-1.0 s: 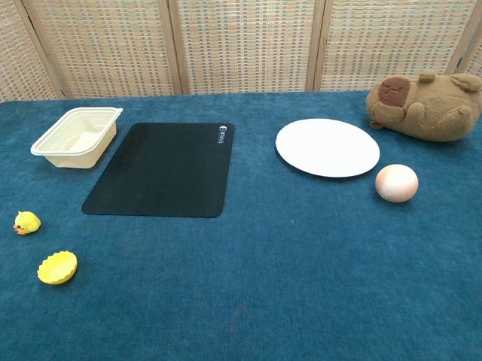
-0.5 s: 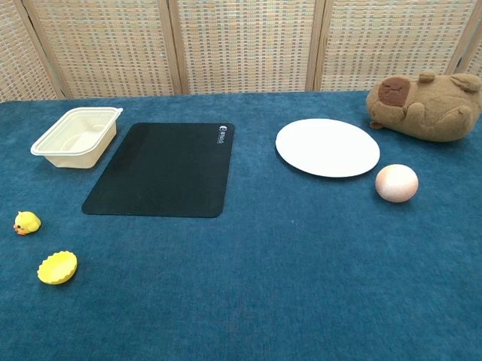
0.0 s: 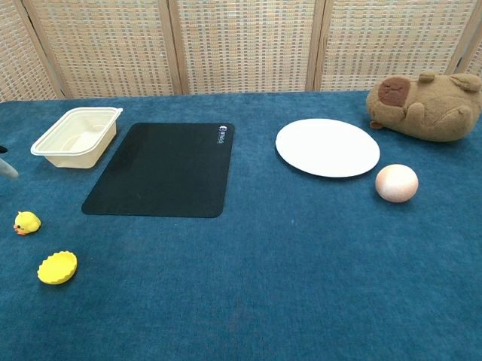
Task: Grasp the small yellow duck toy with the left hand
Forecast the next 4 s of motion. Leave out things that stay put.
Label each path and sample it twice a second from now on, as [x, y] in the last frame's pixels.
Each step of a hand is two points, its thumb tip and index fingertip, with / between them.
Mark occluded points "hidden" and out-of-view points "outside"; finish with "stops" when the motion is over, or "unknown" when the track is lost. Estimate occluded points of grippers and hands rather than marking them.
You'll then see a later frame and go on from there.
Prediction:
small yellow duck toy: [27, 223] [27, 223] [27, 223] [21, 227] [22, 202] [47, 247] [52, 261] [56, 264] [56, 264]
left robot hand: [0, 207]/[17, 176] [21, 227]/[48, 199] [17, 233]/[37, 215] [14, 235]/[31, 219] [14, 212]/[35, 195] [36, 259]/[61, 238] [41, 272]/[66, 251] [40, 241]/[60, 206] [42, 120]/[0, 68]

